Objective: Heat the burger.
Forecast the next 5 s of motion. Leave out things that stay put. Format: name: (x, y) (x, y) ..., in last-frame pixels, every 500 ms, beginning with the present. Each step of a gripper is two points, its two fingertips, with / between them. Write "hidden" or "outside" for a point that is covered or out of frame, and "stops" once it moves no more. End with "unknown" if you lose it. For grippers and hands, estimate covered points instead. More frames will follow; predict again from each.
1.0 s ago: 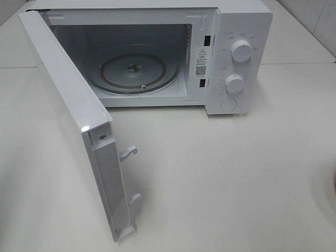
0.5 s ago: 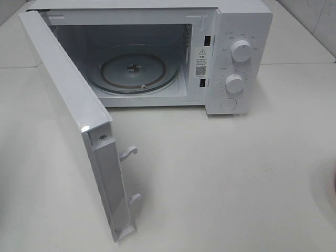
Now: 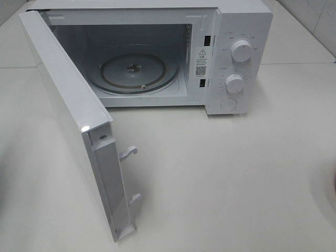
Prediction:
white microwave door: (77, 119) (77, 119) (85, 112) (107, 89) (127, 70) (126, 68) (125, 67) stops
black robot gripper: outside outside (46, 73)/(47, 78) (69, 68)/(71, 73) (94, 61)/(96, 67) (118, 54)/(120, 59) (143, 48)/(144, 53) (168, 44)/(169, 48) (191, 40)/(193, 44) (206, 42)/(209, 46) (184, 64)/(209, 77)

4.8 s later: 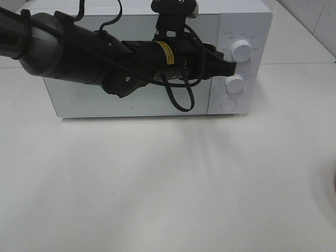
black robot gripper: (212, 47)/(215, 51) (142, 90)/(198, 115) (92, 141)/(146, 174) (46, 154)/(89, 180) (0, 150)/(27, 171) outside outside outside outside outside outside

